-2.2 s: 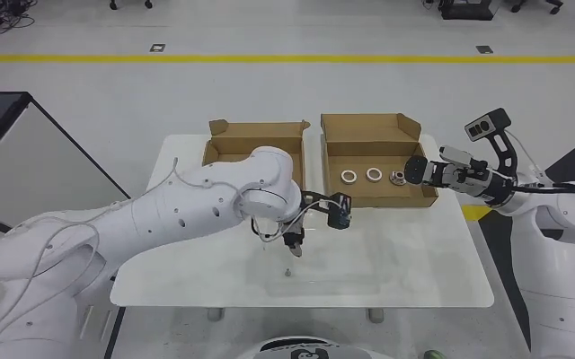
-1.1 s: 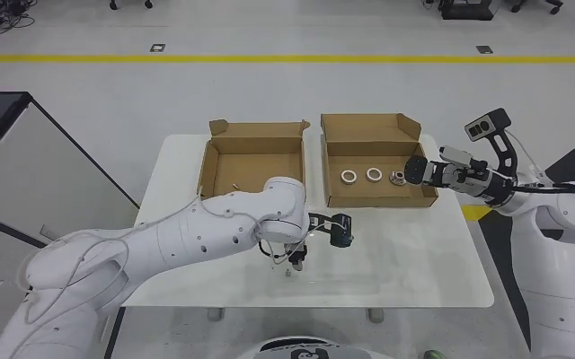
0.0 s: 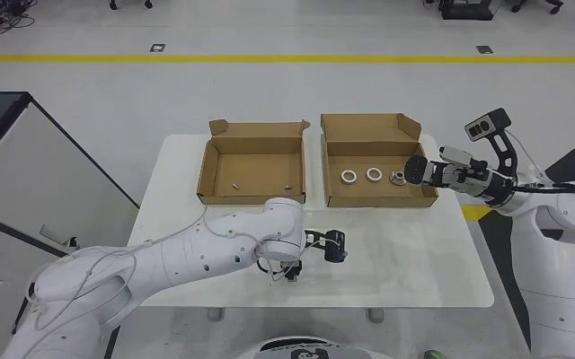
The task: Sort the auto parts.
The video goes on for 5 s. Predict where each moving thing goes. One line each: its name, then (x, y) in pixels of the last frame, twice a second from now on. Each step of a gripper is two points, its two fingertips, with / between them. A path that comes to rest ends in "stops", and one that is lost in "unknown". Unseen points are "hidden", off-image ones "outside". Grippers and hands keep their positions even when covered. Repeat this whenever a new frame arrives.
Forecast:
robot's left gripper: (298, 233)/(293, 287) (299, 235)/(293, 289) (300, 236)/(294, 290) (294, 236)/(290, 289) (294, 243)/(290, 287) (293, 247)/(290, 285) (289, 251)/(287, 282) (290, 266)/(289, 270) (297, 262)/(297, 262) (303, 255)/(303, 256) (310, 247)/(310, 248)

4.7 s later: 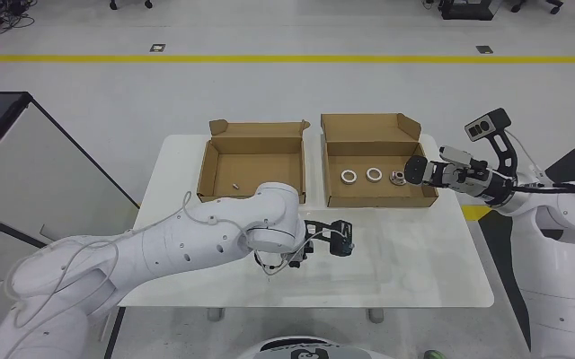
small metal bolt: hidden (315, 243) (311, 231) (321, 203) (309, 190) (284, 170) (206, 108) (212, 112) (257, 147) (189, 136) (201, 142)
robot's left gripper: (303, 255)/(303, 256) (317, 242)/(317, 243) (311, 231)/(311, 232) (320, 206)/(320, 207) (311, 194)/(311, 195) (299, 183)/(298, 184) (205, 98)/(204, 99) (219, 115)/(218, 116) (260, 146)/(259, 147) (196, 134)/(194, 135) (268, 160)/(267, 161)

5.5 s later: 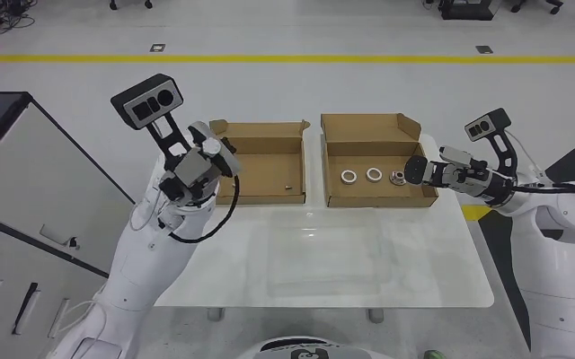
small metal bolt: (211, 147) (209, 146) (271, 139) (292, 149) (289, 151) (274, 146) (263, 145) hidden hidden hidden hidden
robot's left gripper: (216, 145)/(215, 146) (214, 144)/(212, 145) (270, 137)/(269, 138) (299, 150)/(299, 151) (288, 152)/(288, 153) (272, 146)/(272, 146) (262, 146)/(263, 146) (249, 154)/(249, 154) (246, 166)/(247, 166) (237, 174)/(238, 174) (237, 178)/(238, 178)

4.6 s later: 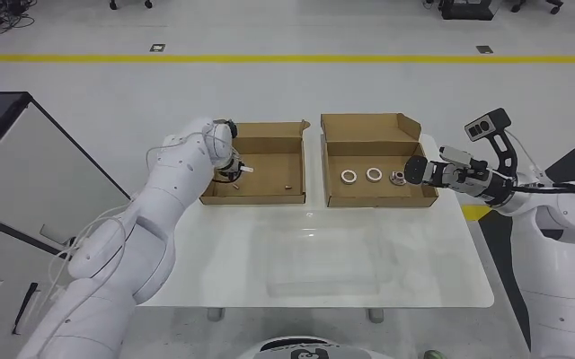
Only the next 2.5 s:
robot's left gripper: (236, 174)/(236, 174) (236, 178)/(242, 178) (225, 166)/(264, 164) (249, 153)/(276, 156) (255, 184)/(262, 210) (250, 185)/(253, 214)

